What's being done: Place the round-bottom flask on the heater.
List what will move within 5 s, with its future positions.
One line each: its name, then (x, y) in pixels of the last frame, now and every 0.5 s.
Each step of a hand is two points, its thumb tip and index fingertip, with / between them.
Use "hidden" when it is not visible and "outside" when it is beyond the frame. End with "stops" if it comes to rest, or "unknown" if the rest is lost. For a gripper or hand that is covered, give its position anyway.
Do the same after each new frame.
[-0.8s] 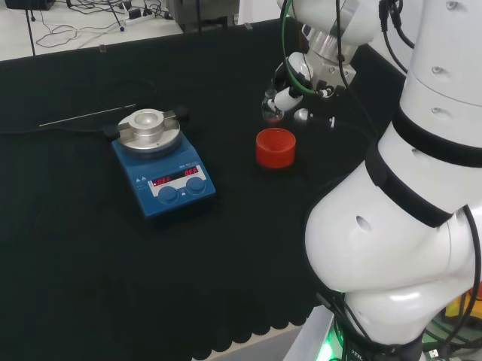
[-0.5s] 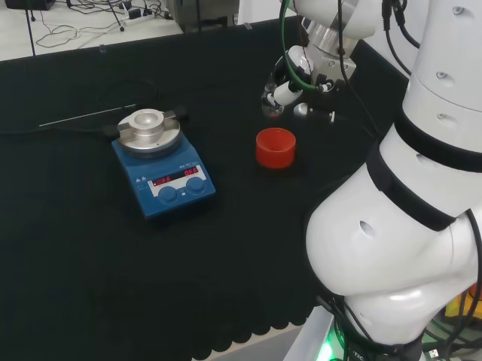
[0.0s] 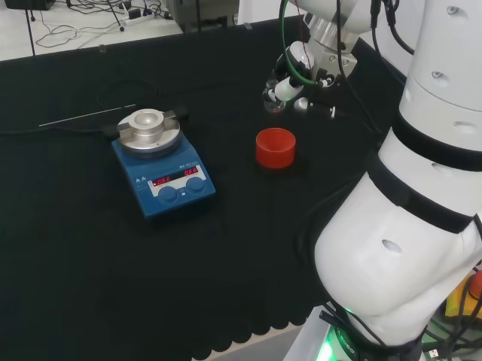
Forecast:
clear round-bottom flask: (273, 98) (253, 89) (222, 92) (190, 95) (163, 98) (153, 102) (143, 105) (141, 107) (145, 110) stops
five-fingered robot hand: (270, 94)/(272, 84) (249, 84)/(251, 76) (217, 86)/(219, 78) (186, 89)/(187, 80) (158, 91)/(159, 83) (148, 95)/(148, 86) (137, 99)/(137, 90) (136, 98)/(135, 91) (143, 101)/(141, 93) (151, 102)/(148, 94) (140, 102)/(137, 89)

